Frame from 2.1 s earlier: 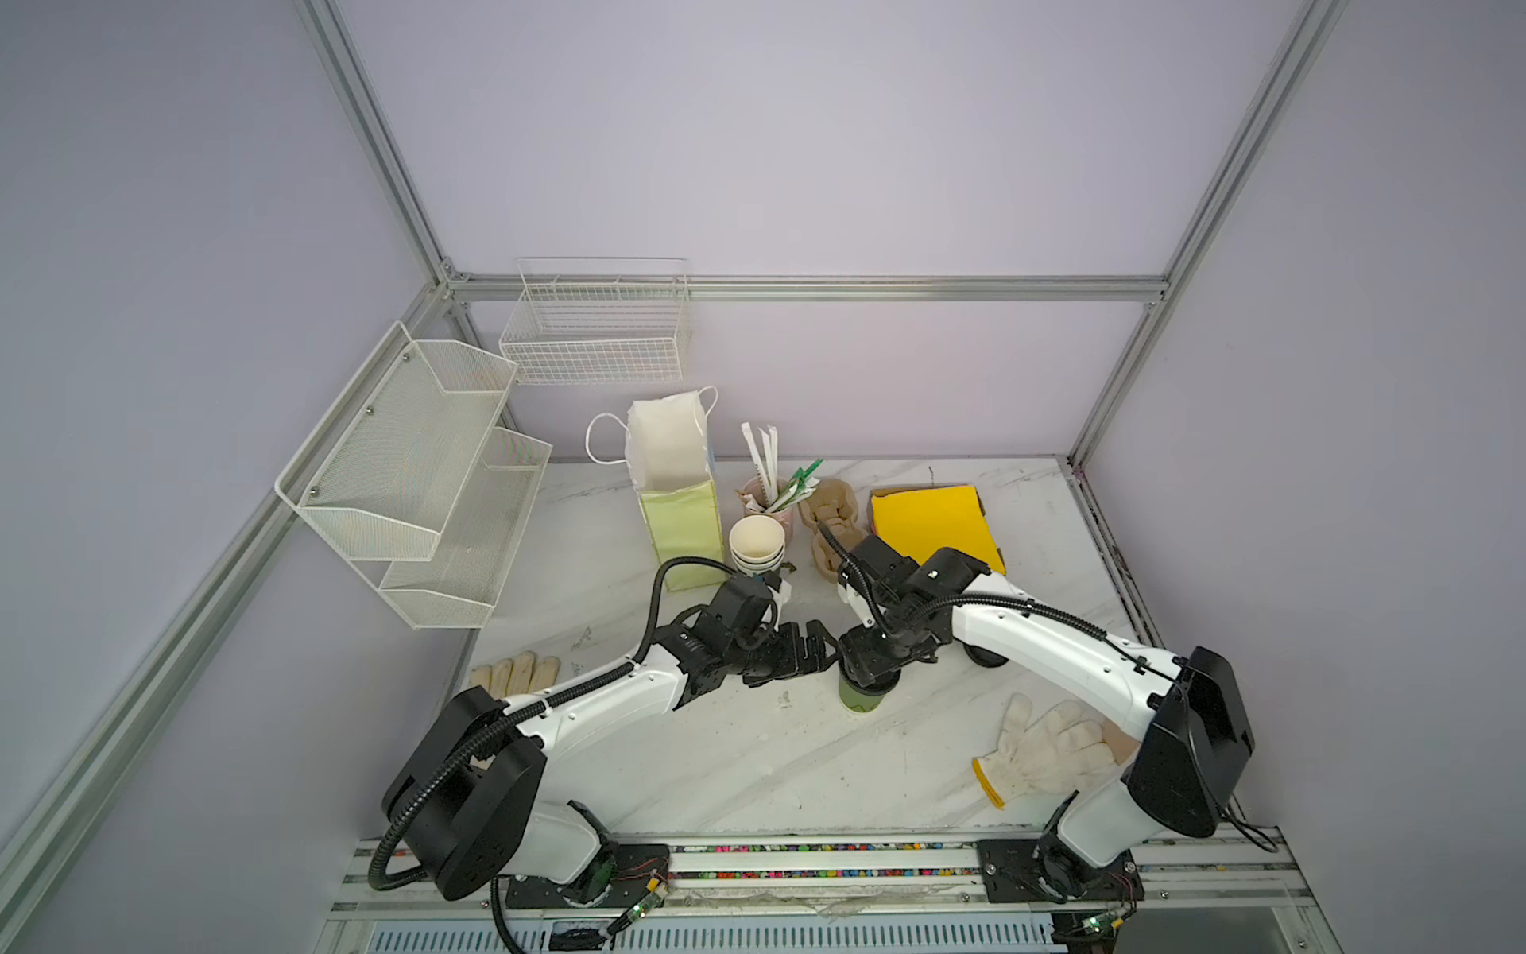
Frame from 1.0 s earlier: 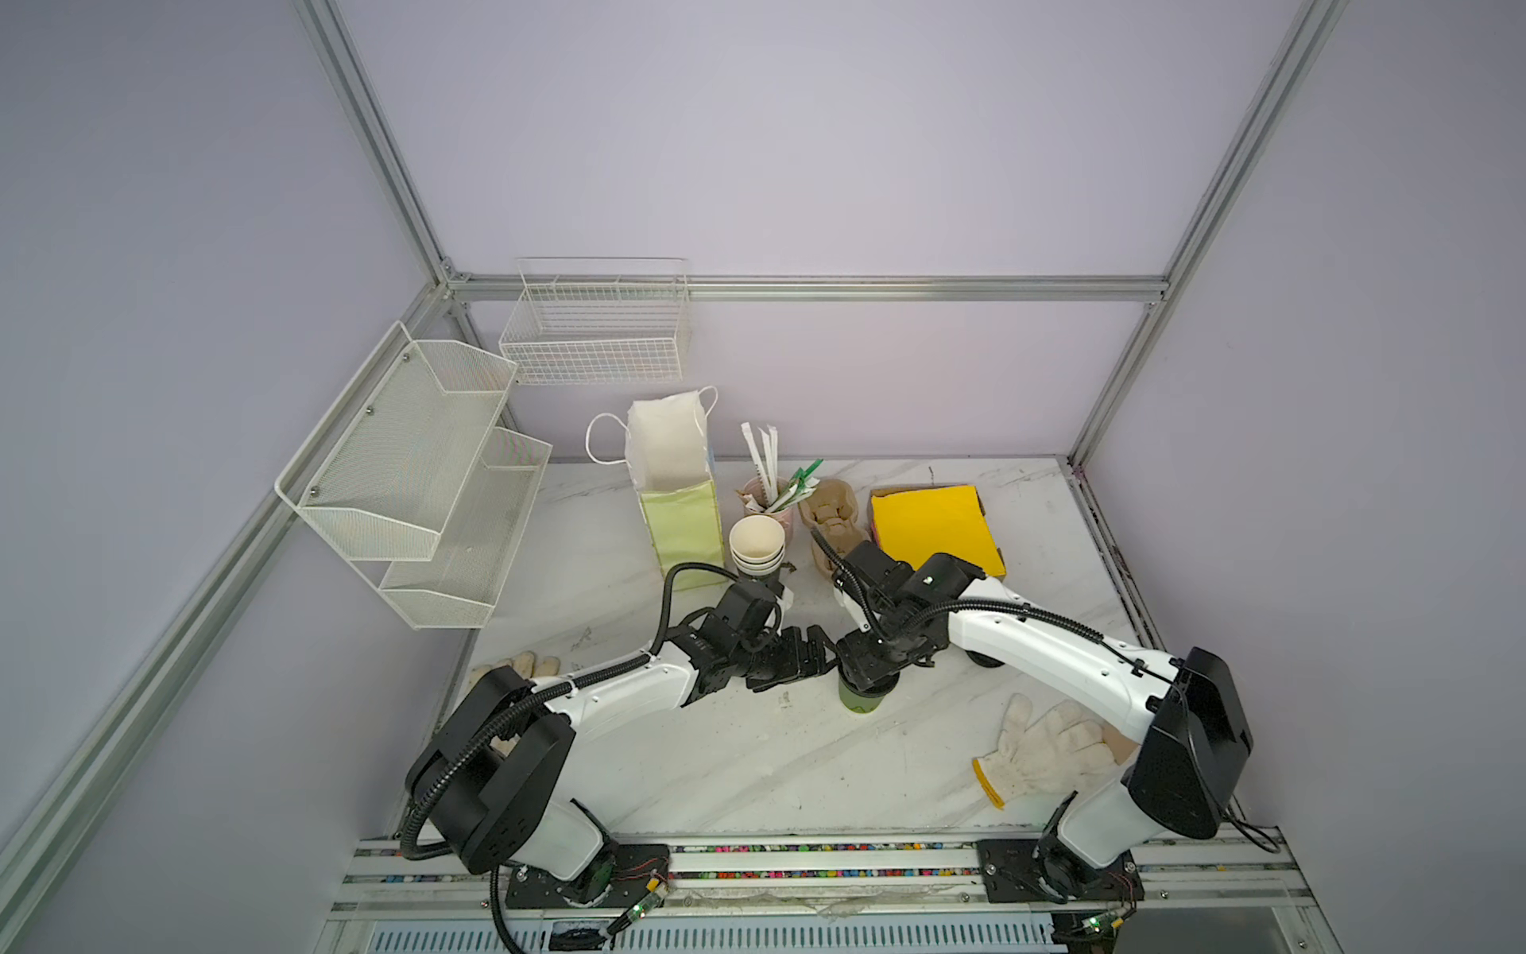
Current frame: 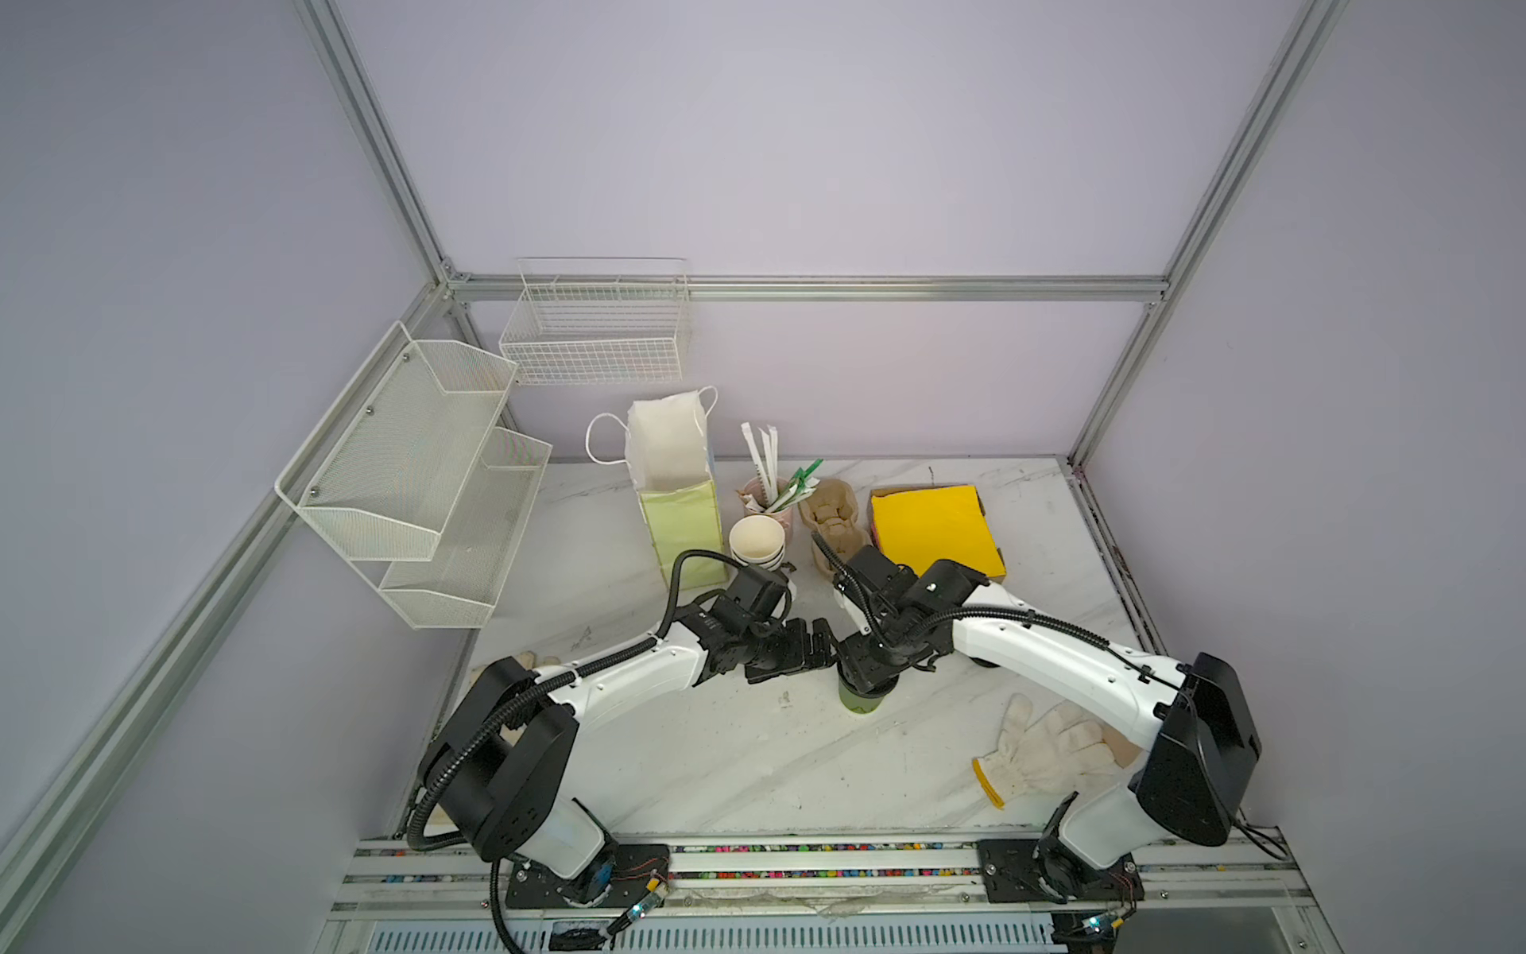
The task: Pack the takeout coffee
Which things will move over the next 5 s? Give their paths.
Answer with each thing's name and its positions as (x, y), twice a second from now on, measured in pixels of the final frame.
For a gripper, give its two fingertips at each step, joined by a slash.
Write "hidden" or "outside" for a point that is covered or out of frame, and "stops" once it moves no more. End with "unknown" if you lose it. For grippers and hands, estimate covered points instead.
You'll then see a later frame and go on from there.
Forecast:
green coffee cup with black lid: (866, 682) (865, 683) (864, 684) (863, 686) (862, 690) (861, 692) (873, 671) (894, 616) (903, 599) (911, 589) (1009, 546)
robot's left gripper: (791, 666)/(842, 654) (800, 654)/(851, 642) (802, 657)/(851, 645) (794, 664)/(845, 653) (782, 638)/(835, 627) (782, 658)/(834, 645) (753, 639)/(805, 625) (728, 645)/(783, 629) stops
robot's right gripper: (848, 679)/(886, 658) (847, 679)/(886, 659) (847, 680)/(885, 659) (847, 684)/(886, 663) (847, 685)/(885, 664) (845, 689)/(883, 667) (855, 671)/(895, 652) (886, 599)/(929, 595) (885, 578)/(926, 577) (896, 575)/(938, 573) (992, 532)/(1039, 543)

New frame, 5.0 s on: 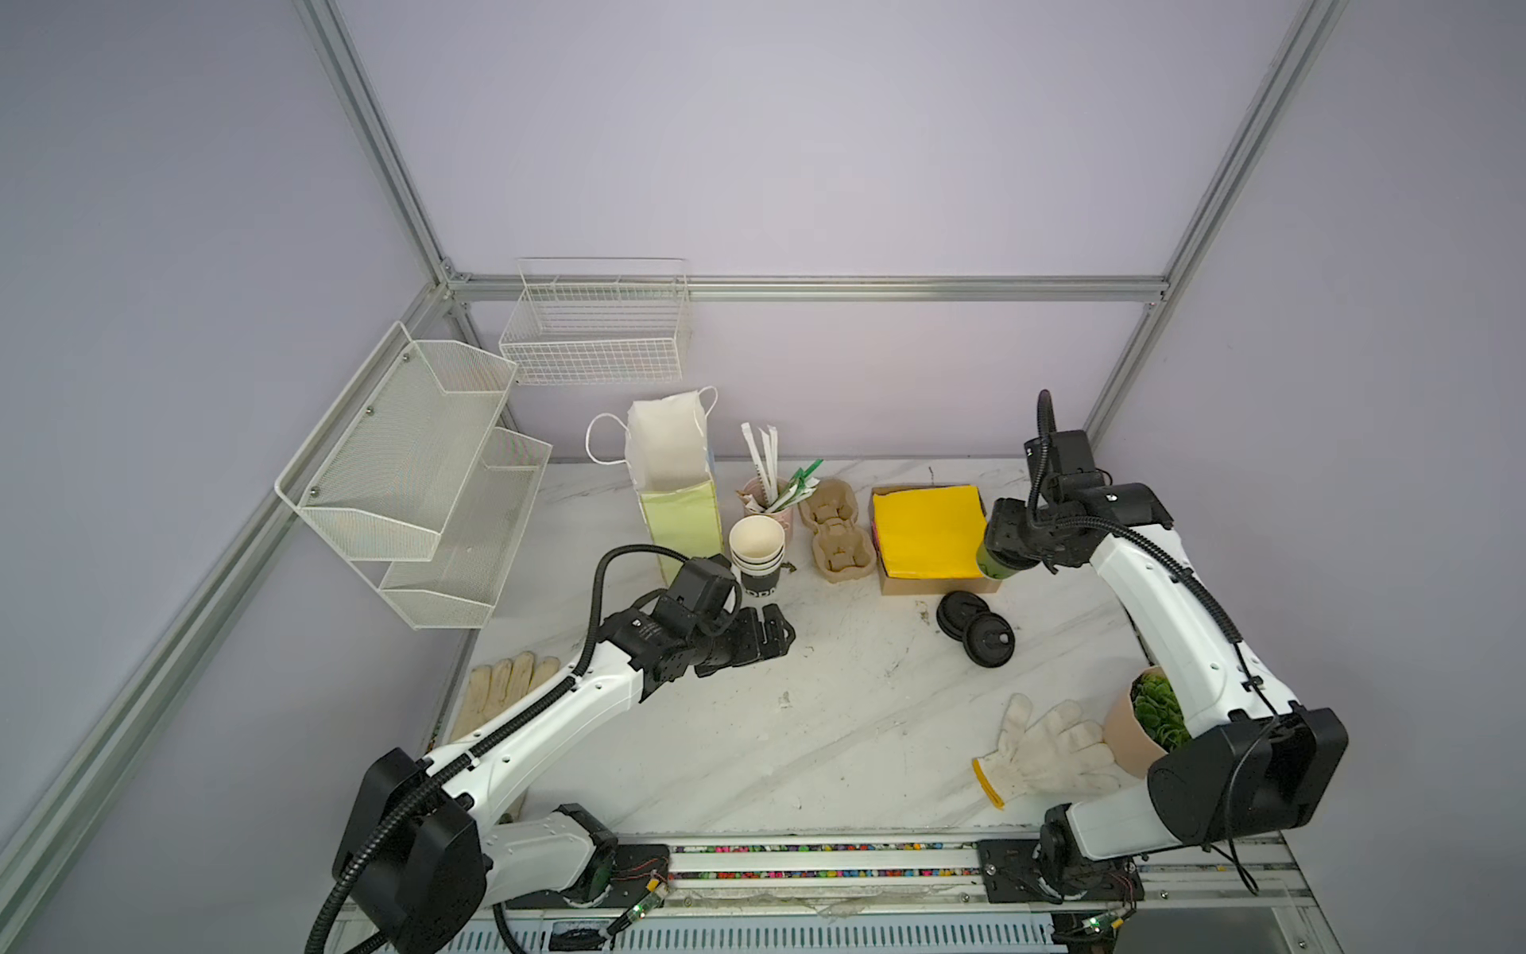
green coffee cup with black lid: (1009, 546) (1048, 571) (1050, 589) stops
robot's left gripper: (739, 650)/(793, 634) (749, 652)/(802, 636) (751, 655)/(804, 639) (753, 659)/(806, 643) (755, 663)/(807, 646) (752, 646)/(806, 630) (670, 571)/(737, 564) (624, 565)/(693, 555) (613, 560)/(680, 544) stops
robot's right gripper: (992, 532)/(1039, 543) (1045, 547)/(1090, 567) (1039, 568)/(1082, 588) (1032, 568)/(1075, 588) (1028, 559)/(1076, 582) (1021, 525)/(1071, 547) (912, 515)/(947, 524) (862, 539)/(886, 545) (854, 540)/(875, 544) stops

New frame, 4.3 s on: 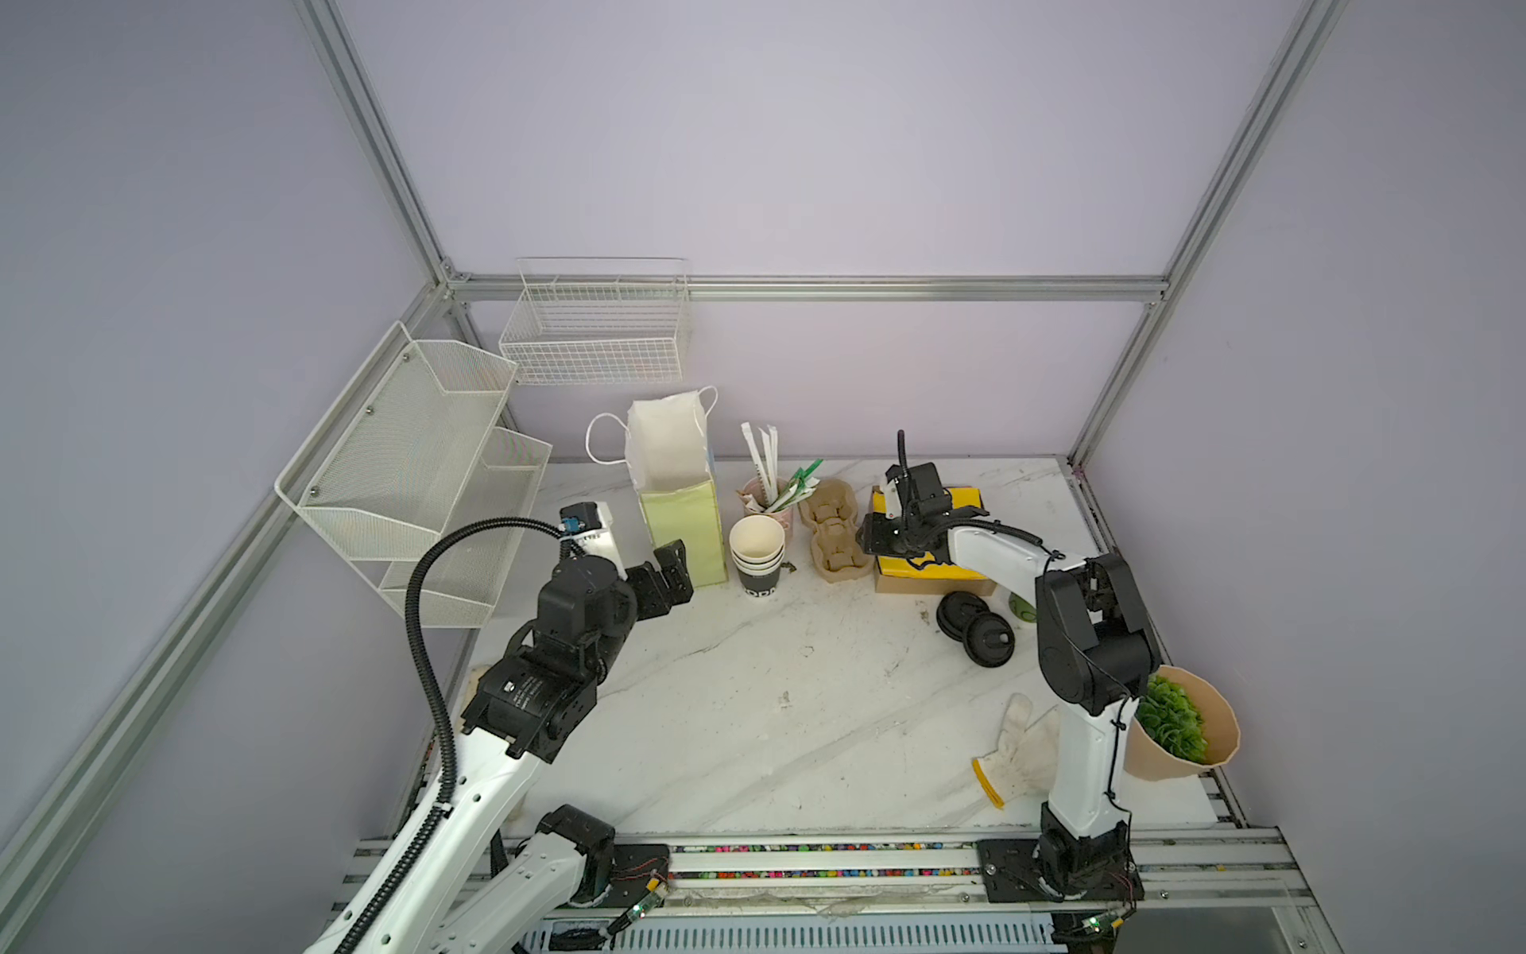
brown pulp cup carrier: (835, 529) (835, 529) (835, 529) (835, 529) (831, 529) (829, 529) (828, 527) (840, 519) (859, 507) (878, 504) (888, 625)
robot's right gripper: (855, 537)/(878, 540) (851, 537)/(872, 539) (852, 541)/(869, 542) (854, 542)/(867, 543) (854, 544)/(862, 545) (850, 546)/(857, 546) (852, 544)/(854, 544) (871, 531)/(872, 531) (871, 517)/(872, 517) (912, 528)/(913, 529) (923, 652)/(924, 653)

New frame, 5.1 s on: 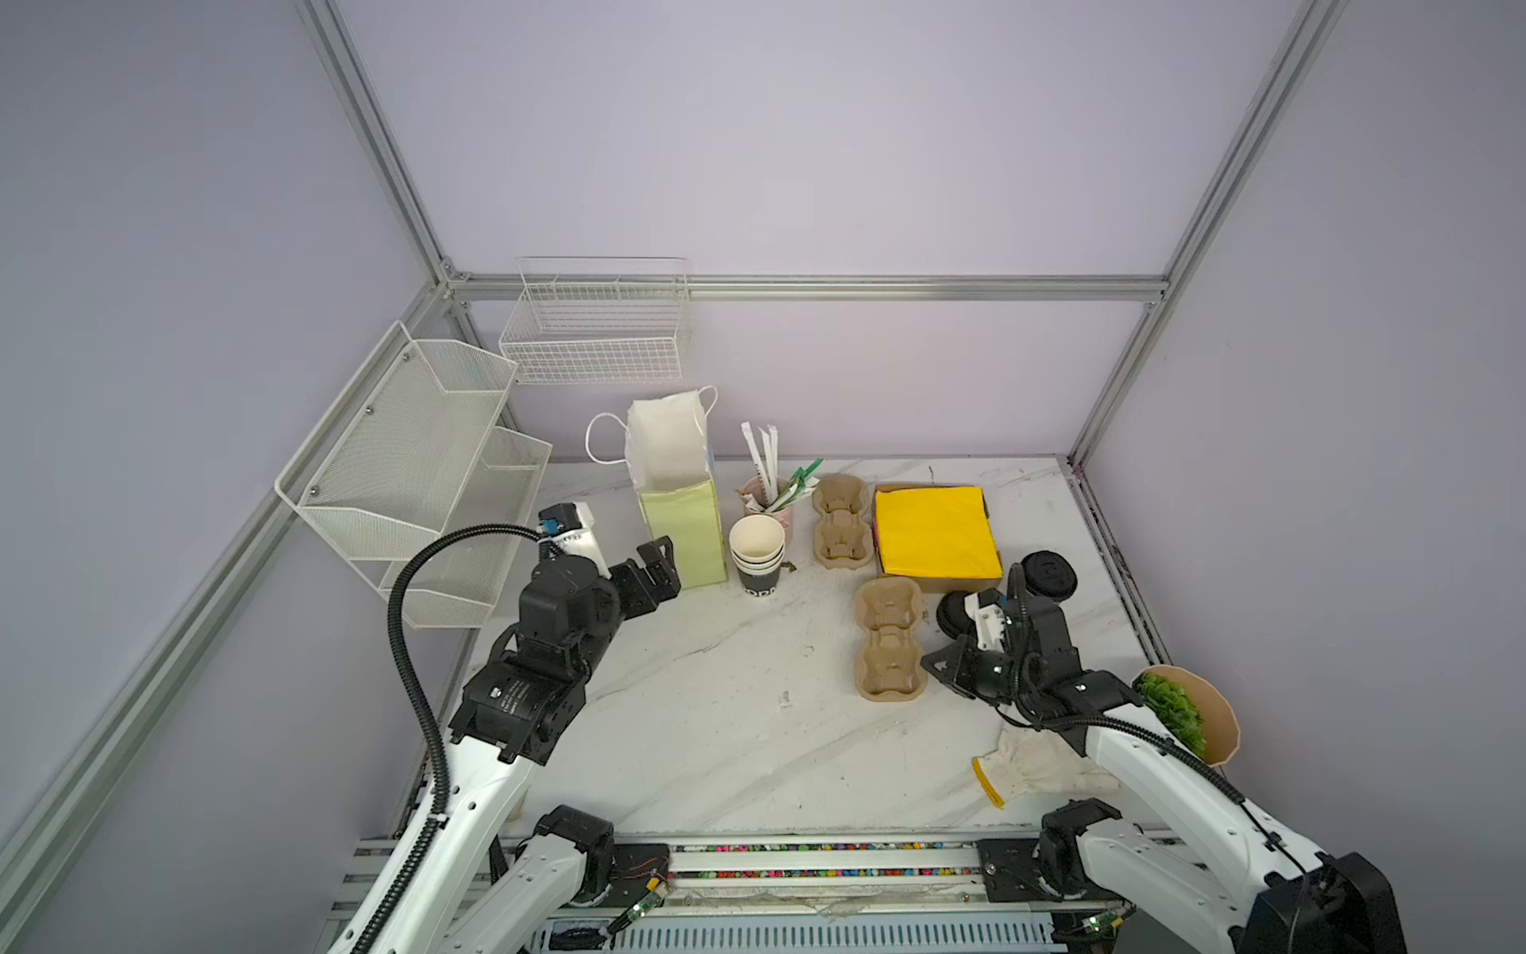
green and white paper bag: (677, 491) (677, 491) (677, 491) (677, 491) (677, 491) (677, 491) (677, 491) (676, 492) (665, 505) (708, 541) (785, 580)
robot's left gripper: (606, 562)/(669, 541) (605, 563)/(668, 541) (609, 566)/(672, 544) (587, 499)/(652, 469) (607, 481)/(652, 458) (621, 470)/(650, 456) (631, 473)/(641, 468) (630, 472)/(632, 472) (577, 471)/(579, 470) (653, 541)/(655, 540) (735, 571)/(737, 570)
robot's right gripper: (924, 662)/(925, 663) (934, 665)/(935, 666) (938, 638)/(962, 651) (932, 552)/(976, 570) (931, 545)/(977, 559) (926, 549)/(972, 560) (923, 551)/(969, 560) (924, 544)/(969, 552) (919, 521)/(963, 529) (921, 522)/(965, 529) (941, 487)/(984, 496)

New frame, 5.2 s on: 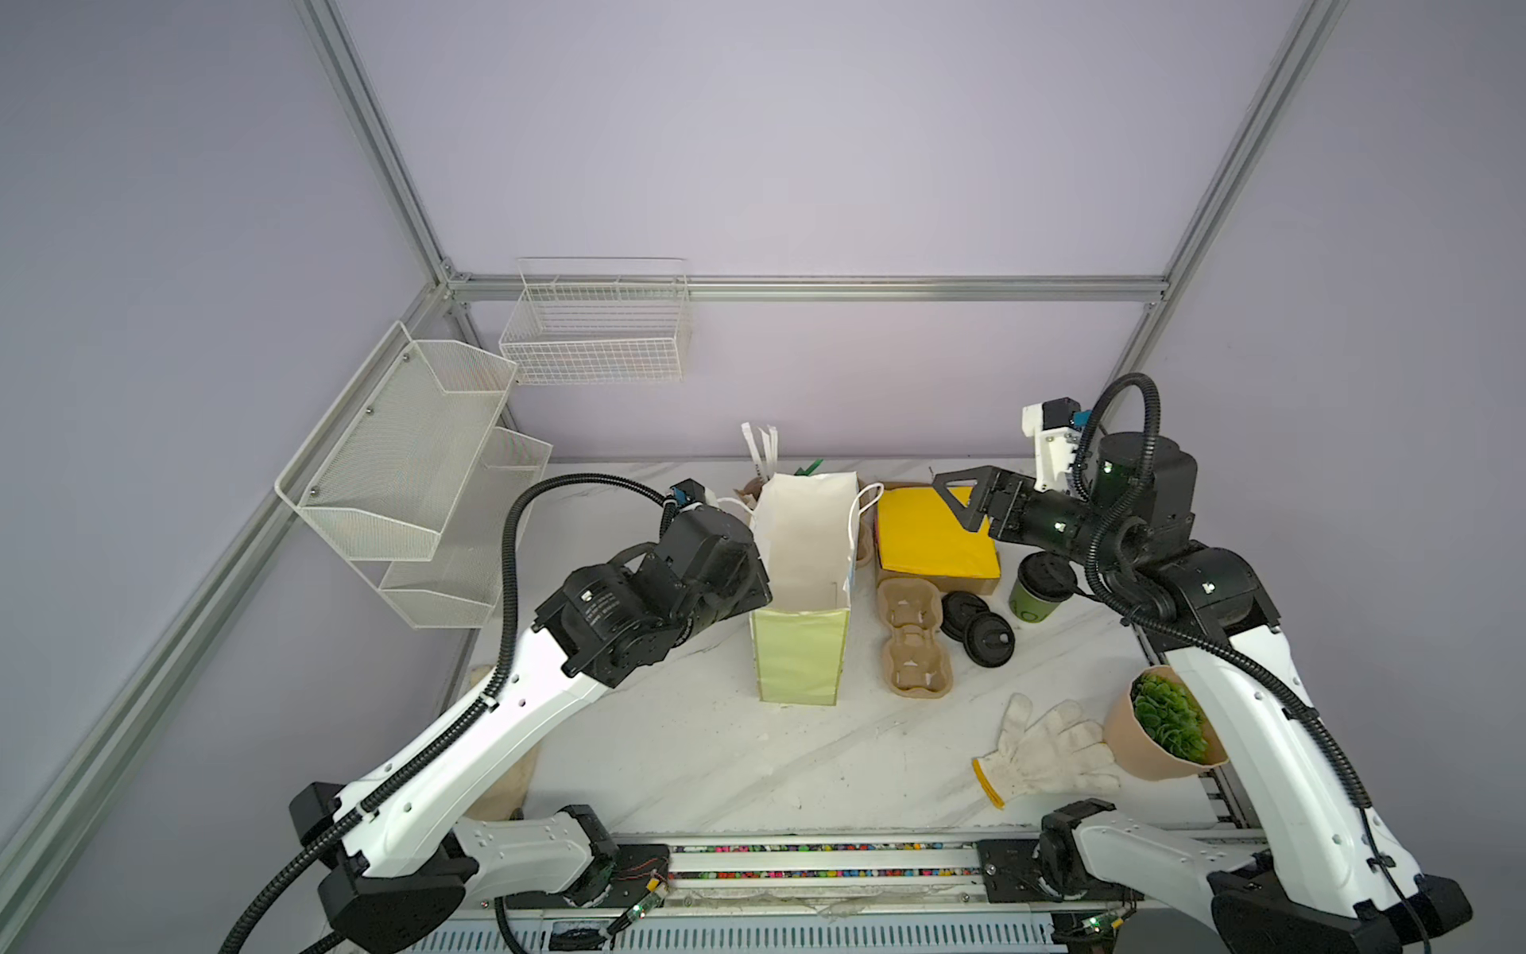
green and white paper bag: (804, 587) (825, 584) (824, 592) (820, 593) (820, 591) (821, 591) (822, 591) (823, 591) stops
robot's left gripper: (753, 571)/(755, 570) (780, 567)/(782, 566) (778, 579)/(780, 578) (771, 580)/(773, 579) (772, 580)/(774, 579) (774, 580)/(776, 579) (777, 581)/(779, 580) (778, 583)/(780, 582) (782, 581)/(784, 581) (778, 584)/(797, 574) (747, 570)/(790, 553)
robot's right gripper: (934, 481)/(971, 490) (862, 492)/(899, 496) (858, 502)/(874, 503) (873, 524)/(875, 524) (857, 500)/(890, 503) (852, 514)/(864, 515) (880, 542)/(883, 542) (900, 551)/(903, 551) (882, 561)/(884, 561) (887, 531)/(906, 533) (902, 499)/(939, 503)

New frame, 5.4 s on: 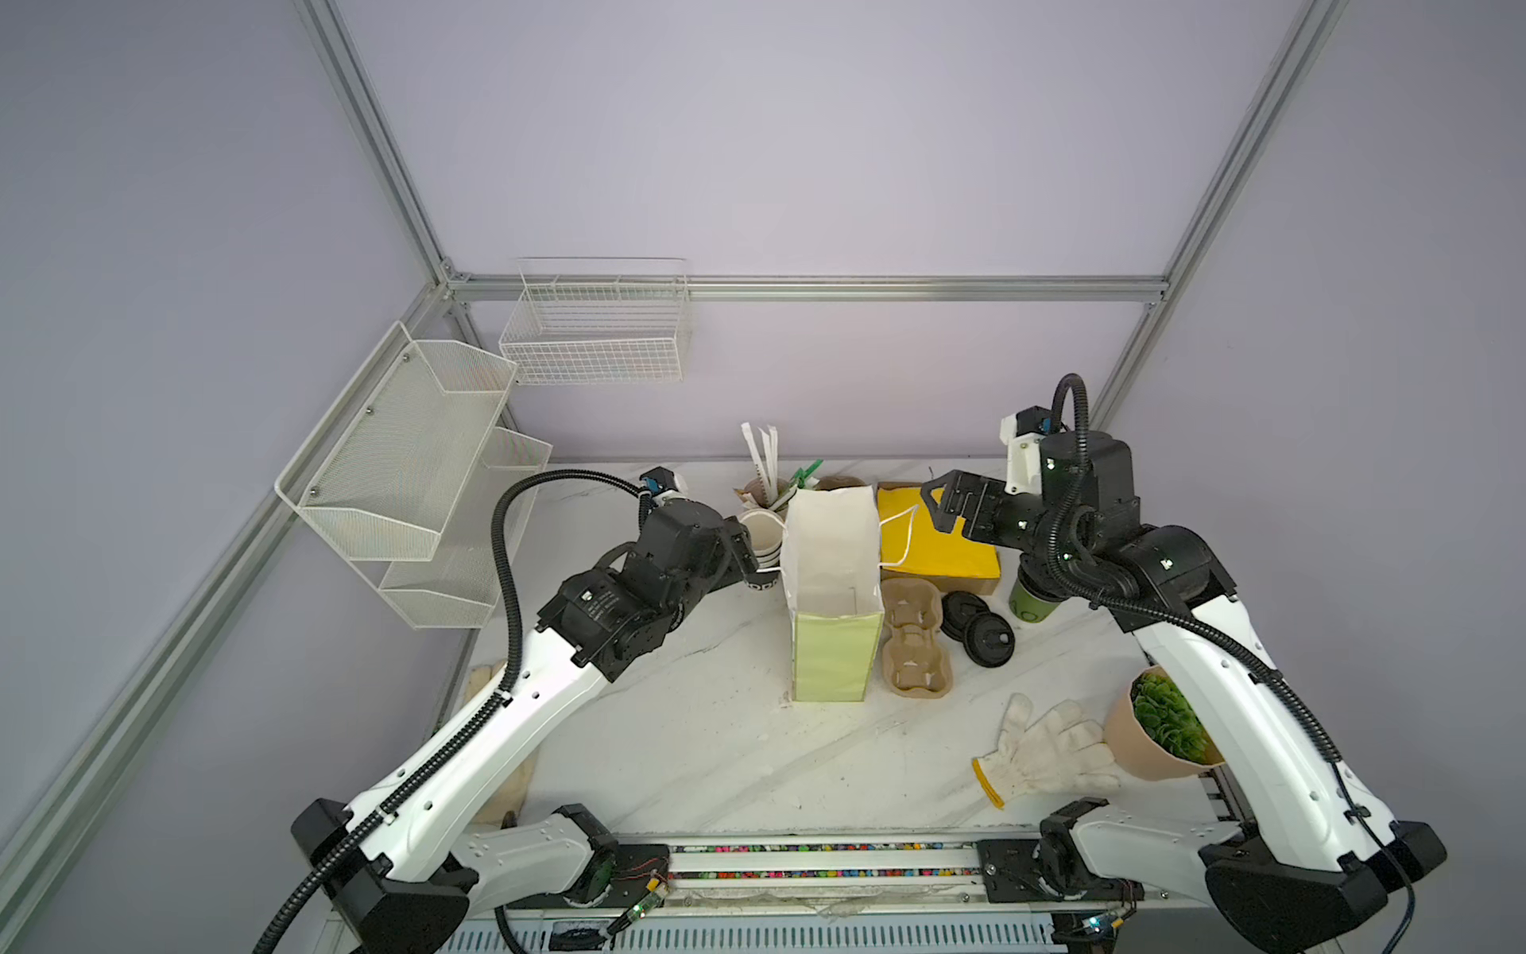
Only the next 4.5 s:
robot's left gripper: (699, 551)/(748, 532) (643, 531)/(713, 516) (611, 546)/(683, 534) (599, 549)/(673, 536) (599, 547)/(673, 534) (596, 546)/(670, 534) (594, 546)/(669, 533) (594, 546)/(669, 533) (600, 546)/(673, 533) (633, 605)/(697, 588)
robot's right gripper: (925, 489)/(983, 502) (942, 548)/(1006, 570) (912, 617)/(973, 632) (898, 622)/(956, 631) (887, 631)/(944, 636) (885, 633)/(943, 636) (884, 636)/(940, 636) (885, 637)/(936, 638) (887, 634)/(934, 636) (900, 611)/(949, 615)

